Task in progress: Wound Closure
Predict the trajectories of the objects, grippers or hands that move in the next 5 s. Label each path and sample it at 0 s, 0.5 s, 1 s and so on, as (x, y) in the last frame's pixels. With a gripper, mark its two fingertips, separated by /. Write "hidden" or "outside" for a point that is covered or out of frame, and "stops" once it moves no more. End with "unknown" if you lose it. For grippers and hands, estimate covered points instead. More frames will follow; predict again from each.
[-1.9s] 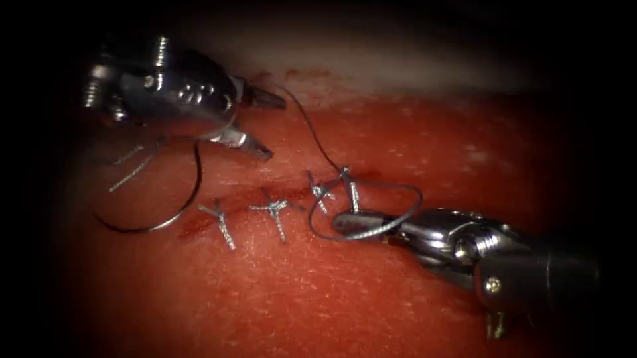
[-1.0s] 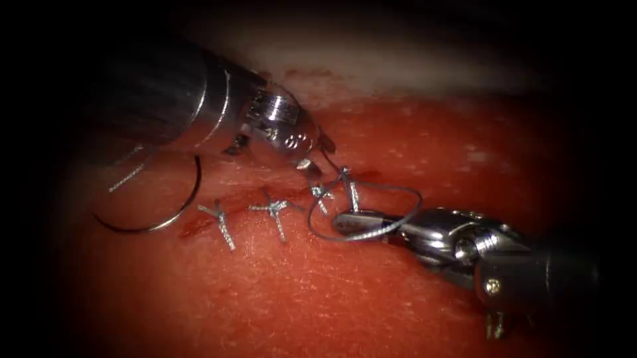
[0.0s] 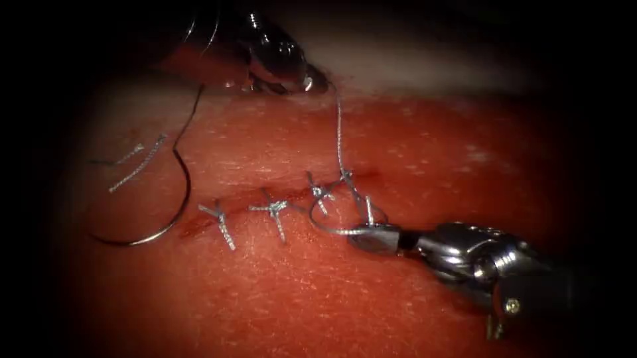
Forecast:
curved suture needle: (154, 213) (152, 215) (149, 218) (149, 218) (147, 218) (143, 219) (153, 190) (179, 131) (196, 106) (199, 101) (197, 93)
long blue suture thread: (323, 154) (318, 135) (317, 137) (317, 137) (317, 137) (313, 139) (316, 119) (320, 99) (336, 101) (368, 109) (381, 112)
short blue suture tail: (362, 206) (373, 218) (373, 220) (373, 220) (373, 219) (372, 219) (374, 221) (377, 218) (381, 213) (386, 217) (389, 218)
left gripper: (328, 83)/(324, 88) (293, 37)/(290, 44) (280, 51)/(277, 58) (280, 51)/(277, 59) (280, 52)/(277, 60) (280, 70)/(277, 77) (294, 35)/(291, 41) outside outside outside outside
right gripper: (352, 230)/(349, 237) (369, 246)/(366, 253) (368, 250)/(365, 257) (368, 248)/(365, 255) (369, 245)/(366, 252) (366, 245)/(363, 252) (370, 249)/(367, 256) (378, 247)/(375, 254) (395, 244)/(387, 260) (421, 251)/(403, 289) (448, 190)/(425, 233)

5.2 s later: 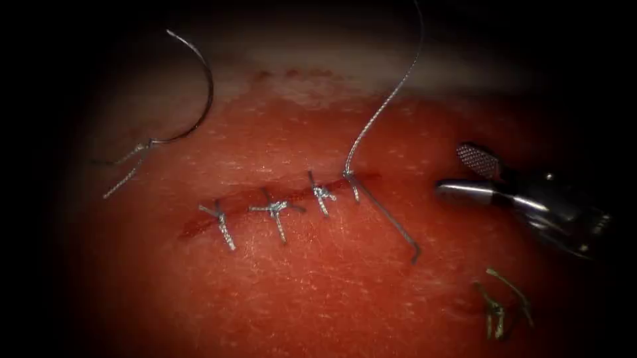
curved suture needle: (195, 89) (192, 92) (188, 94) (180, 108) (166, 125) (153, 124) (177, 98) (208, 79) (219, 78) (222, 82) (224, 87)
long blue suture thread: (381, 112) (370, 113) (360, 114) (347, 115) (336, 116) (335, 114) (350, 93) (467, 98) (455, 89) (406, 70) (356, 51)
right gripper: (459, 147)/(436, 187) (417, 134)/(394, 171) (374, 121)/(352, 155) (349, 115)/(325, 149) (332, 112)/(303, 148) (303, 107)/(279, 139) (318, 107)/(301, 131) (411, 126)/(382, 168) (445, 138)/(415, 180) (463, 144)/(432, 188) (482, 151)/(449, 195)

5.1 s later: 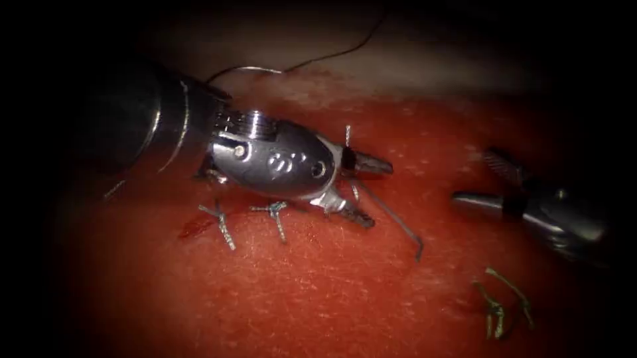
short blue suture tail: (391, 218) (391, 218) (388, 216) (384, 194) (345, 151) (324, 132) (332, 132) (339, 131) (309, 110) (240, 100) (177, 112)
left gripper: (392, 169)/(373, 225) (429, 217)/(407, 272) (420, 233)/(411, 257) (410, 200)/(408, 212) (359, 123)/(359, 135) (334, 92)/(333, 105) (343, 98)/(342, 111) (351, 103)/(350, 118) (320, 89)/(320, 102) (258, 88)/(257, 98) (192, 105)/(186, 130)
right gripper: (486, 152)/(452, 197) (487, 157)/(455, 201) (484, 158)/(452, 203) (477, 159)/(445, 206) (421, 148)/(389, 200) (372, 136)/(337, 191) (349, 130)/(310, 182) (326, 123)/(284, 173) (340, 121)/(304, 170) (374, 124)/(340, 172) (398, 130)/(363, 176)

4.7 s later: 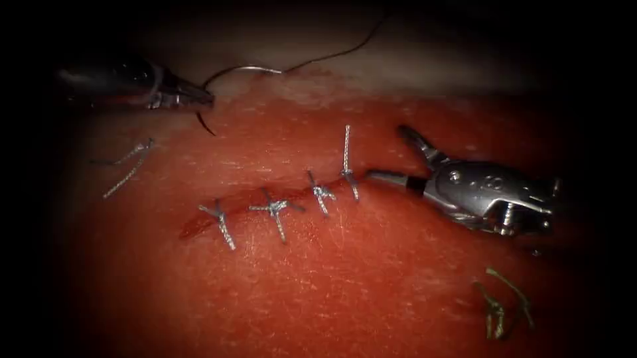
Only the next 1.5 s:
short blue suture tail: (189, 103) (169, 117) stops
left gripper: (214, 97)/(212, 104) (178, 110)/(168, 147) (159, 62)/(152, 107) (186, 116)/(181, 164)
right gripper: (400, 128)/(365, 175) (396, 131)/(362, 177) (391, 128)/(357, 175) (400, 139)/(378, 208)

